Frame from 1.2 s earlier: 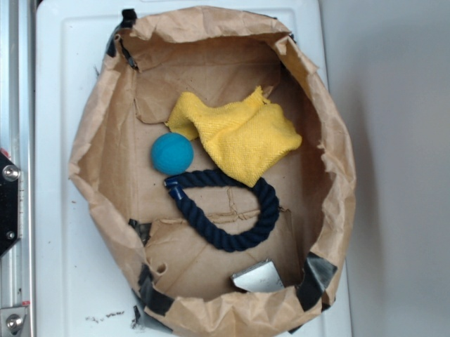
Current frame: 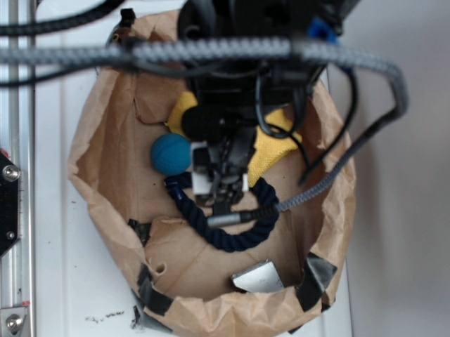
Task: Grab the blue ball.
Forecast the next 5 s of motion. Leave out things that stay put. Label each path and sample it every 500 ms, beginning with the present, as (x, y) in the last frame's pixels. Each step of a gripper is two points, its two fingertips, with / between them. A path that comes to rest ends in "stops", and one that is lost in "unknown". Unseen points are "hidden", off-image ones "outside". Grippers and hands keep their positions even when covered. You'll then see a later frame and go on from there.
blue ball: (172, 154) hidden hidden hidden hidden hidden hidden hidden hidden hidden (173, 163)
black robot gripper: (219, 181)/(222, 95) (180, 188)/(195, 107) (156, 194)/(177, 115) (162, 197)/(182, 119) (174, 199)/(193, 124) (182, 201)/(199, 129) (176, 201)/(192, 135) (170, 197)/(185, 138) (172, 197)/(183, 135) (191, 197)/(199, 128) (210, 198)/(214, 121)

